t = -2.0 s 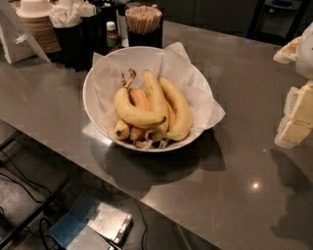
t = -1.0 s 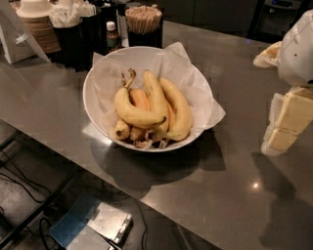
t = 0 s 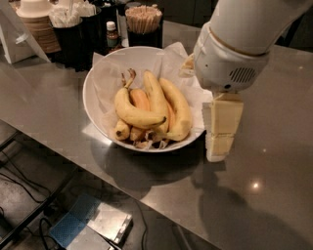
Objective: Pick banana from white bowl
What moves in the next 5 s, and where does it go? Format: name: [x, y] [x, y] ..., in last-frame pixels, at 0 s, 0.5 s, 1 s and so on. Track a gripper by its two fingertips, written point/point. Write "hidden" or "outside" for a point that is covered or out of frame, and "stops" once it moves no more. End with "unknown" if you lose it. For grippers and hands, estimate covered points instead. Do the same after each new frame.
robot gripper: [179, 75]/[215, 160] [164, 67]/[198, 149] [156, 62]/[187, 145] [151, 58]/[180, 145] [146, 54]/[173, 145] [151, 60]/[174, 149] [158, 68]/[174, 156] [157, 75]/[171, 152] [154, 97]/[162, 134] [154, 112]/[156, 120] [154, 112]/[156, 120]

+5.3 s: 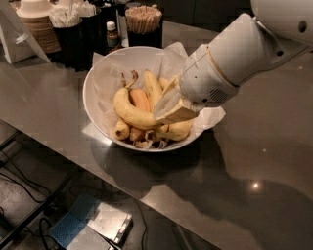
robot gripper: [154, 112]/[156, 120] [154, 100]/[160, 129] [153, 88]/[163, 139] [153, 80]/[165, 145] [156, 83]/[166, 147] [156, 87]/[167, 148] [154, 89]/[164, 147] [151, 99]/[158, 143] [149, 106]/[155, 140] [148, 109]/[153, 142] [147, 112]/[152, 139]

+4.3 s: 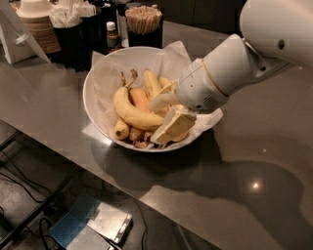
curved yellow banana: [133, 112] [133, 111] [132, 109] [132, 108] [133, 105] [133, 103] [135, 103] [136, 102] [134, 107] [133, 110] [133, 110]
robot gripper: [149, 108]/[154, 143] [148, 111]/[152, 140] [147, 112]/[152, 137] [148, 111]/[152, 132] [149, 106]/[153, 125] [150, 99]/[153, 117] [152, 91]/[155, 110] [154, 86]/[156, 106] [154, 100]/[157, 117] [154, 110]/[157, 127] [154, 110]/[157, 127]

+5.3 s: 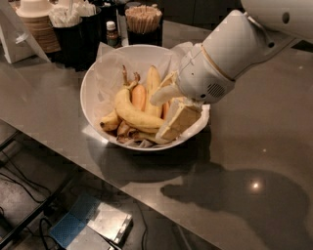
robot gripper: [151, 102]/[160, 142] [153, 83]/[170, 151] [150, 90]/[163, 145] [148, 103]/[156, 134] [147, 103]/[155, 141] [146, 103]/[154, 140] [146, 108]/[151, 135] [145, 111]/[152, 140] [146, 112]/[151, 135] [147, 111]/[151, 132] [149, 109]/[153, 129]

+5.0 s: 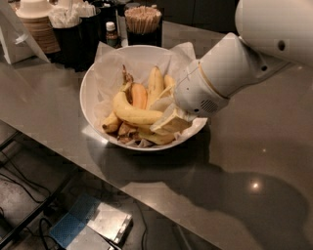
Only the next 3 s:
curved yellow banana: [135, 110] [148, 105] [160, 100] [167, 97] [164, 97] [164, 97] [167, 97]
robot gripper: [149, 109]/[153, 129] [161, 101]/[161, 124] [172, 93]/[170, 119] [179, 88]/[176, 117] [179, 89]/[176, 119] [181, 89]/[178, 122] [186, 89]/[182, 129]

